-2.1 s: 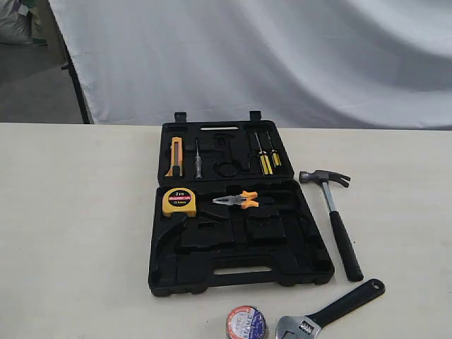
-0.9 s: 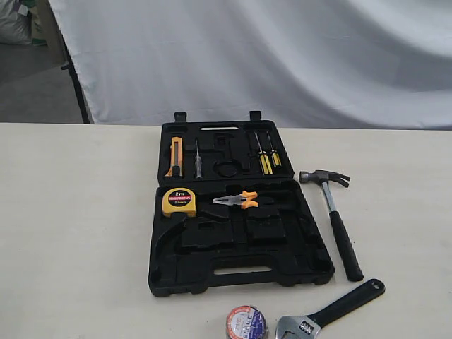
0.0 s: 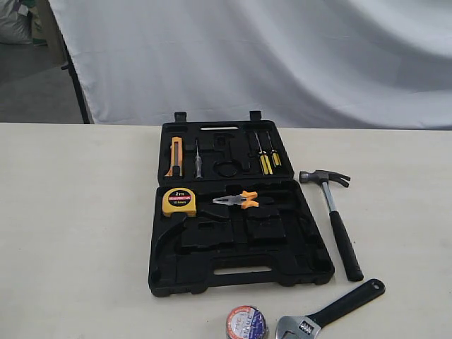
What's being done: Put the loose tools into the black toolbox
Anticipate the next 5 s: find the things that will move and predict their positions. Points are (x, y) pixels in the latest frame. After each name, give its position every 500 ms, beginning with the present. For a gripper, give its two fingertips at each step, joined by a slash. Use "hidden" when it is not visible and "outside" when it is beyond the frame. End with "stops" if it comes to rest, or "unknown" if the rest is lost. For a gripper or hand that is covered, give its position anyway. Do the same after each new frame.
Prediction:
roll of electrical tape: (246, 323) (246, 323) (246, 323) (246, 323) (246, 323) (246, 323) hidden hidden hidden hidden (229, 162)
robot's right gripper: outside outside outside (333, 215)/(333, 215) (295, 252)/(295, 252) (248, 277)/(249, 276) (214, 319)/(258, 291) (212, 333)/(255, 307) (212, 332)/(247, 312) (206, 239)/(244, 227) (208, 142)/(237, 140)

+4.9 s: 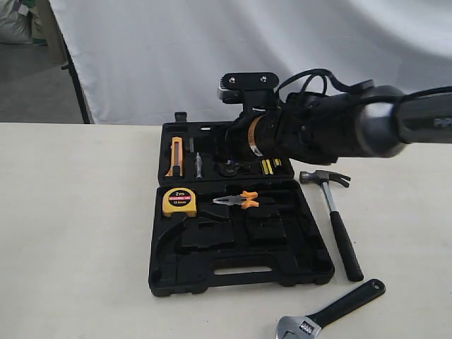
robot's right gripper: (212, 146)/(242, 144) (205, 151)/(231, 149) (208, 158)/(234, 156) (212, 163)/(237, 160) (204, 151)/(235, 148) (207, 141)/(234, 139) (243, 160)/(243, 160) (236, 140)/(236, 140) (237, 155)/(237, 155) (310, 127)/(310, 127) (351, 185)/(351, 185)

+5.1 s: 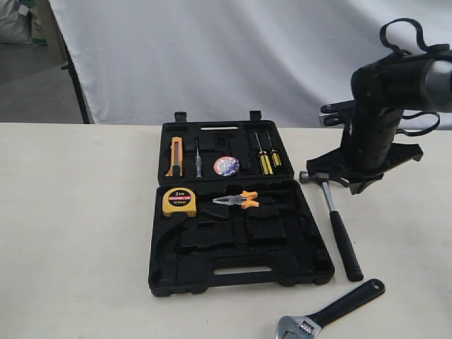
claw hammer with black handle: (336, 220) (336, 220) (339, 221) (343, 225) (308, 225) (273, 225) (244, 228) (239, 239) (238, 240) (235, 246) (235, 249)
robot's right gripper: (352, 189)/(353, 189) (346, 187)/(347, 187) (314, 195)/(342, 191) (337, 188)/(346, 187) (332, 156)/(342, 153) (243, 188)/(248, 180) (200, 236)/(202, 226) (199, 255)/(199, 245) (199, 261)/(198, 236) (188, 218)/(188, 218) (199, 253)/(199, 253)

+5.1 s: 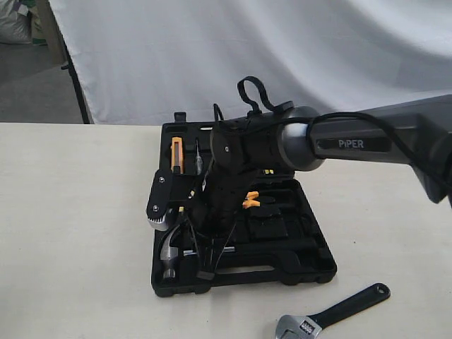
adjustable wrench with black handle: (330, 315) (330, 315) (330, 315) (330, 315) (330, 315) (330, 316) (330, 316) (328, 324) (327, 328) (323, 320) (302, 279)
robot's right gripper: (199, 251)/(199, 251) (204, 212)/(204, 212) (245, 250)/(245, 250) (251, 277)/(259, 237) outside/(326, 332) outside/(304, 314) outside/(304, 325) (285, 338)/(285, 337) outside/(288, 311) outside/(290, 329) (272, 326)/(277, 286)

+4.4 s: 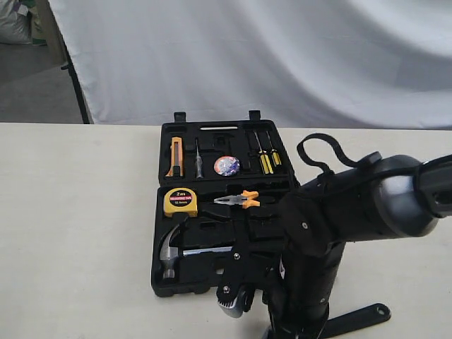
adjustable wrench with black handle: (327, 328) (306, 287) (275, 236) (248, 211) (243, 214) (242, 217) (243, 218) (244, 222) stops
robot's right gripper: outside/(293, 328) outside/(280, 307) (258, 244)/(268, 211) (206, 224)/(217, 202) (200, 231)/(212, 210) (195, 230)/(210, 211) (201, 233)/(215, 213) (209, 225)/(209, 225) (202, 213)/(219, 193) (240, 233)/(240, 233) (237, 169)/(237, 169)

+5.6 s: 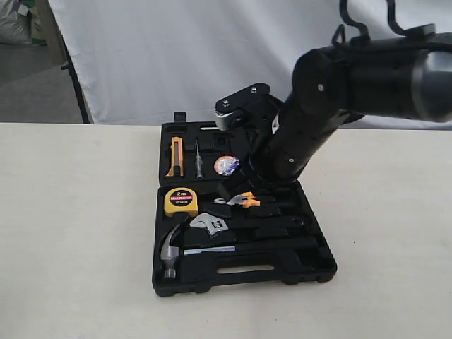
robot's right gripper: (254, 190)/(254, 190) (272, 197)/(272, 197) (335, 279)/(335, 279) (372, 275)/(372, 275) (414, 257)/(414, 257) outside outside outside stops

